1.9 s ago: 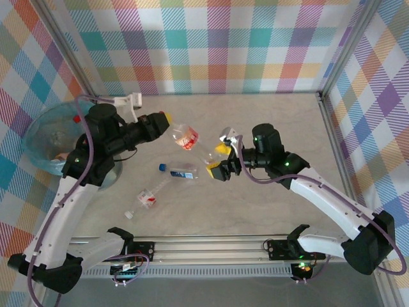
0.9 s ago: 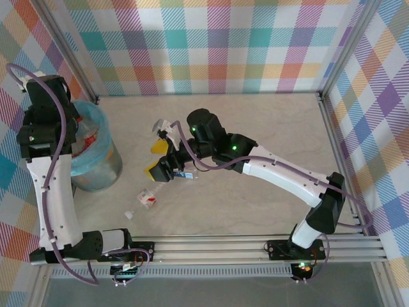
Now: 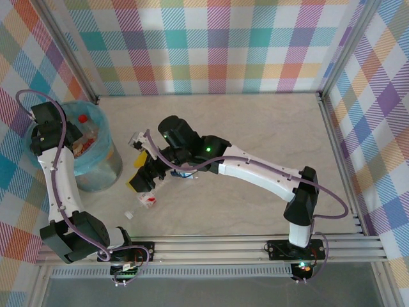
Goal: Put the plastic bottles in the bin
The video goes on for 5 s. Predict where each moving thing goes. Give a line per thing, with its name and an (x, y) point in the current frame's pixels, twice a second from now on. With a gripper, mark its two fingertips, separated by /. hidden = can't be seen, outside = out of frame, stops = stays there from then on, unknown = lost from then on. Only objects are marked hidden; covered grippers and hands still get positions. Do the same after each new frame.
blue-capped bottle with blue label: (180, 171) (180, 171) (180, 171) (180, 171) (180, 171) (181, 170) (182, 169) (186, 162) (189, 154) (192, 146) (185, 141)
robot's left gripper: (60, 138)/(66, 133) (54, 137)/(72, 125) (63, 121)/(82, 110) (116, 129)/(130, 125) (139, 140)/(156, 137) (137, 141)/(154, 137) (136, 140)/(154, 136) (151, 133)/(166, 128) (170, 129)/(180, 126) (169, 129)/(181, 125) (175, 125)/(180, 123)
robot's right gripper: (128, 185)/(135, 167) (128, 186)/(135, 168) (137, 182)/(146, 160) (175, 172)/(183, 150) (184, 176)/(188, 155) (187, 181)/(189, 166) (192, 176)/(194, 166) (201, 166)/(205, 156) (199, 160)/(203, 148) stops

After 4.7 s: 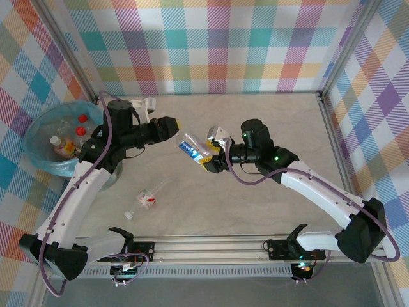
blue-capped bottle with blue label: (192, 146) (180, 138) (167, 129) (159, 123) hidden hidden (69, 143) hidden hidden (67, 140) (67, 140)
robot's left gripper: (173, 127)/(180, 125) (176, 125)/(181, 123) (171, 121)/(175, 119) (104, 95)/(112, 93) (38, 97)/(47, 93) (27, 120)/(35, 117) (32, 126)/(52, 118) (45, 124)/(64, 116) (88, 121)/(107, 114) (113, 148)/(128, 141) (117, 151)/(132, 144)
robot's right gripper: (200, 161)/(203, 149) (199, 160)/(203, 147) (196, 160)/(204, 141) (159, 165)/(168, 142) (130, 178)/(137, 153) (133, 185)/(140, 162) (135, 188)/(144, 166) (138, 190)/(145, 167) (153, 201)/(149, 175) (156, 205)/(148, 182) (164, 210)/(157, 192)

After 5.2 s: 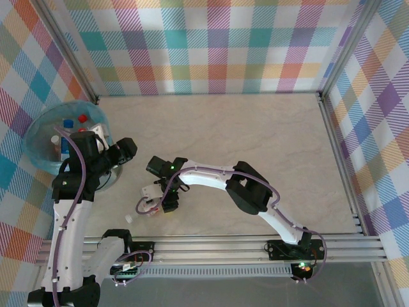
white-capped bottle with red and white label: (152, 205) (164, 185) (176, 166) (185, 151) (185, 150) (173, 142) (157, 130) hidden hidden hidden hidden
robot's left gripper: (117, 151)/(132, 144) (122, 143)/(136, 136) (152, 137)/(165, 131) (159, 134)/(168, 129) (160, 133)/(167, 129) (162, 131)/(166, 129) (113, 107)/(120, 104) (41, 88)/(53, 84) (40, 98)/(50, 96) (47, 116)/(56, 114) (54, 118)/(63, 116)
robot's right gripper: (165, 209)/(160, 194) (181, 191)/(182, 177) (191, 166)/(197, 153) (188, 165)/(193, 153) (188, 165)/(193, 152) (187, 166)/(193, 151) (185, 166)/(194, 145) (153, 180)/(158, 154) (155, 185)/(160, 160) (156, 187)/(161, 163) (156, 188)/(161, 164)

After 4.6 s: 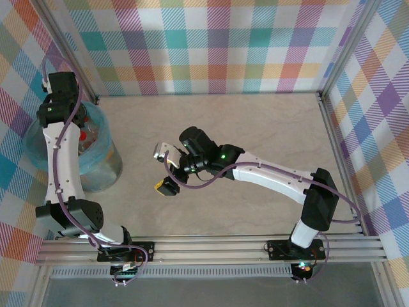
robot's left gripper: (51, 117)/(59, 116) (55, 118)/(64, 117) (55, 119)/(70, 116) (59, 113)/(77, 108) (34, 123)/(51, 117) (44, 130)/(60, 125) (42, 123)/(52, 119) (26, 117)/(46, 111) (35, 119)/(50, 114) (44, 116)/(51, 114) (40, 116)/(49, 113)

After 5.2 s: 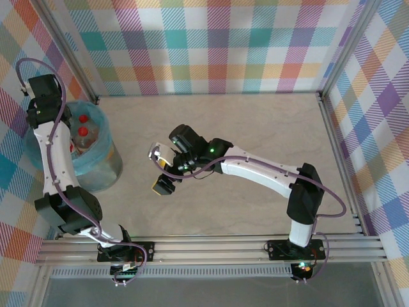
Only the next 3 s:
white-capped bottle with red and white label: (64, 141) hidden hidden (45, 148) stops
robot's left gripper: (39, 117)/(51, 112) (38, 117)/(56, 107) (56, 125)/(72, 115) (114, 141)/(129, 140) (140, 150)/(156, 151) (140, 151)/(155, 153) (137, 151)/(152, 151)
robot's right gripper: (154, 188)/(161, 166) (153, 189)/(160, 167) (154, 190)/(162, 169) (191, 153)/(209, 137) (257, 141)/(281, 138) (262, 153)/(283, 151) (258, 153)/(277, 146)

